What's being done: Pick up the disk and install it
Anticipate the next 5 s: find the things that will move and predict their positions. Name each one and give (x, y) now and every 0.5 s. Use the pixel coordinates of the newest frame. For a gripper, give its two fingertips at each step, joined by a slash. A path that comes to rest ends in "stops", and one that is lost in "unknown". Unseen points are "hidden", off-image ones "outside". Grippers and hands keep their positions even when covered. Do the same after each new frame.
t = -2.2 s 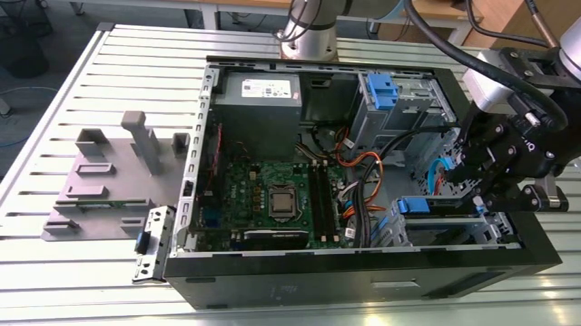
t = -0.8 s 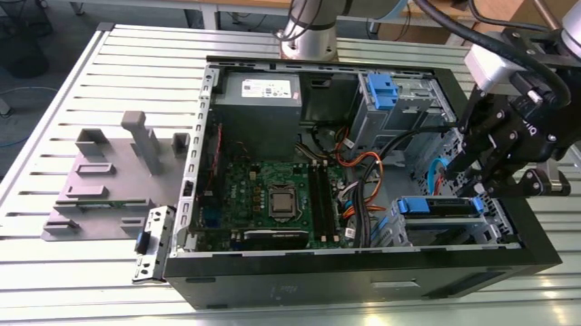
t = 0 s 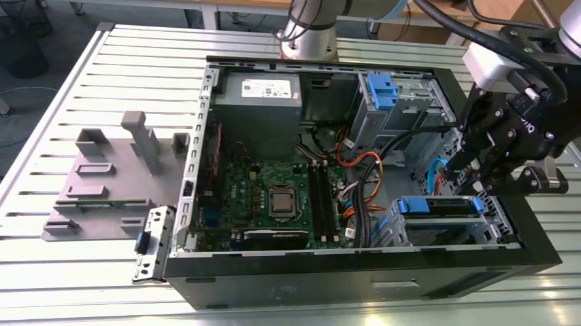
black robot gripper: (445, 169)/(455, 192) (444, 167)/(454, 190) (445, 163)/(454, 187) (447, 159)/(456, 184) (447, 159)/(456, 183) (445, 160)/(454, 185) (442, 164)/(451, 188) (442, 168)/(449, 187) (443, 173)/(447, 184) stops

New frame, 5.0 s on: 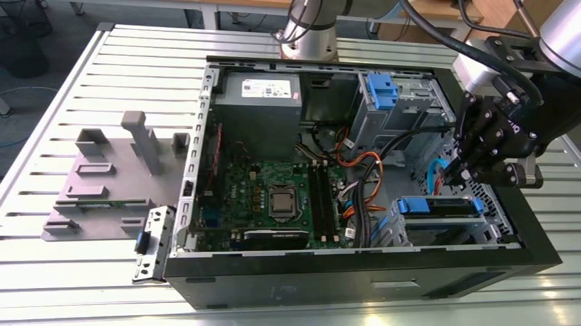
black robot gripper: (443, 177)/(445, 182) (443, 180)/(445, 185) (444, 183)/(445, 188) (444, 185)/(446, 190) (443, 186)/(445, 191) (442, 188)/(444, 193) (442, 189)/(444, 195) stops

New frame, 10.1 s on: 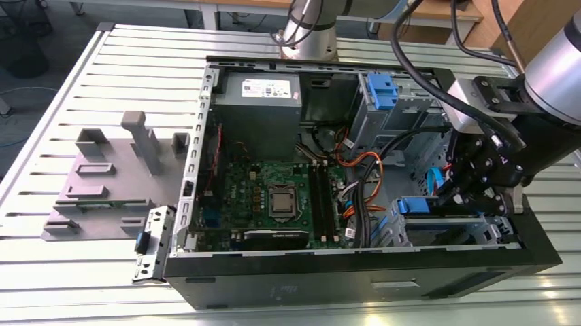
black robot gripper: (437, 195)/(438, 200) (436, 193)/(440, 203) (438, 190)/(443, 203) (444, 184)/(449, 197) (444, 183)/(450, 196) (445, 182)/(450, 196) (446, 182)/(452, 196) (447, 182)/(452, 196) (447, 182)/(452, 196) (446, 179)/(454, 199) (446, 175)/(457, 203)

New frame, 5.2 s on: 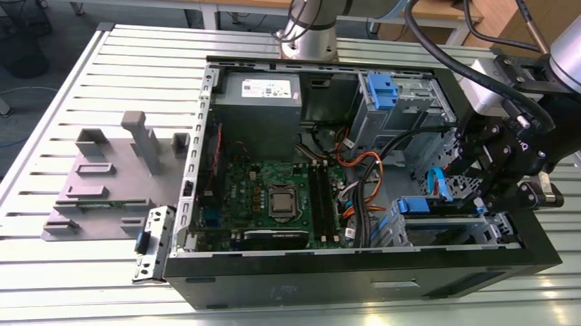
black robot gripper: (446, 174)/(458, 205) (446, 174)/(458, 205) (446, 174)/(458, 205) (446, 174)/(457, 204) (445, 173)/(457, 203) (443, 170)/(455, 199) (443, 165)/(454, 196) (445, 162)/(456, 193) (449, 161)/(460, 191) (452, 159)/(463, 190) (457, 159)/(468, 191)

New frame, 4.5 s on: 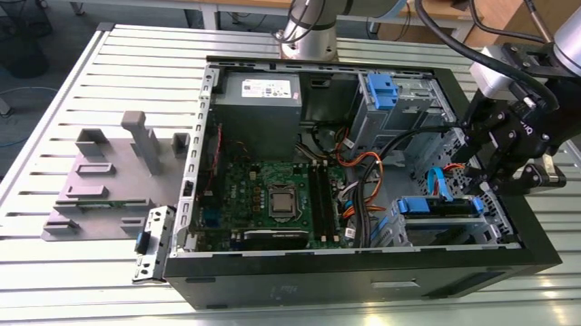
black robot gripper: (452, 159)/(463, 190) (457, 159)/(468, 191) (460, 160)/(472, 191) (461, 160)/(473, 192) (461, 160)/(473, 192) (463, 168)/(470, 186) (465, 174)/(468, 182) (465, 175)/(468, 181) (465, 175)/(468, 181) (461, 175)/(464, 182) (458, 176)/(461, 182)

